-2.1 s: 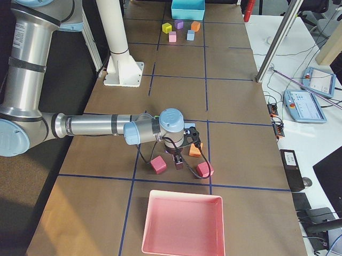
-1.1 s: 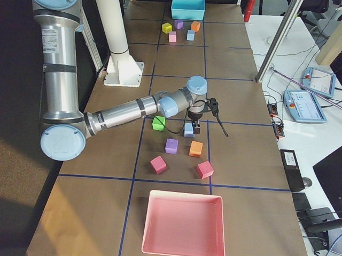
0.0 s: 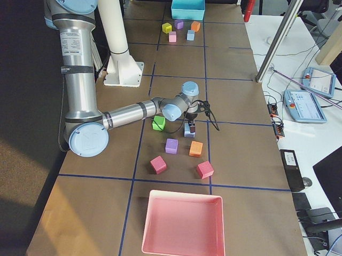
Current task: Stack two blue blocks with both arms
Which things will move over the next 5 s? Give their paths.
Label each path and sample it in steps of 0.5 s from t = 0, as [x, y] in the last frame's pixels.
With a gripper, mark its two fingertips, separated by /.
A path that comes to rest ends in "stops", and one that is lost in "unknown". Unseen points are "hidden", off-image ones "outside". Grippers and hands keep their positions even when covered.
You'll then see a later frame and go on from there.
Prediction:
light blue block: [189, 130] [189, 130] [192, 111] [195, 90] [193, 77] [192, 72] stops
robot's left gripper: outside/[181, 0] outside/[181, 0] outside/[181, 0] outside outside outside outside outside [193, 5]/[191, 8] [191, 17]/[191, 21] [189, 25]/[188, 30]
robot's right gripper: [190, 120]/[192, 133] [188, 125]/[190, 137] [189, 123]/[191, 130] [195, 89]/[195, 95] [192, 72]/[192, 77] [191, 70]/[190, 76] [196, 64]/[196, 72] [210, 74]/[212, 84] [203, 105]/[211, 117] [171, 149]/[178, 166] [158, 159]/[163, 177]

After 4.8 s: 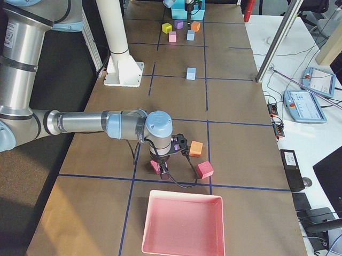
light blue block: [191, 35] [191, 35] [191, 35] [191, 35] [191, 35] [191, 35] [191, 35] [192, 34] [196, 33] [196, 49] [193, 60]
robot's left gripper: [189, 23]/[188, 28] [191, 29]/[190, 34] [191, 32]/[189, 38] [190, 30]/[188, 36] [191, 29]/[190, 35] [192, 31]/[190, 37] [192, 34]/[191, 39] [192, 35]/[191, 39] [197, 33]/[196, 37] [198, 47]/[197, 52] [195, 61]/[195, 66]

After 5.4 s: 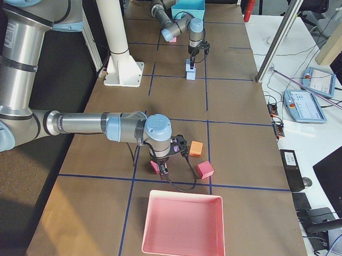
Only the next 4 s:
robot's left gripper: [192, 65]/[192, 70] [192, 65]/[192, 71] [195, 60]/[194, 68] [200, 35]/[197, 42] [202, 8]/[198, 13] outside/[188, 3] outside/[183, 3] stops

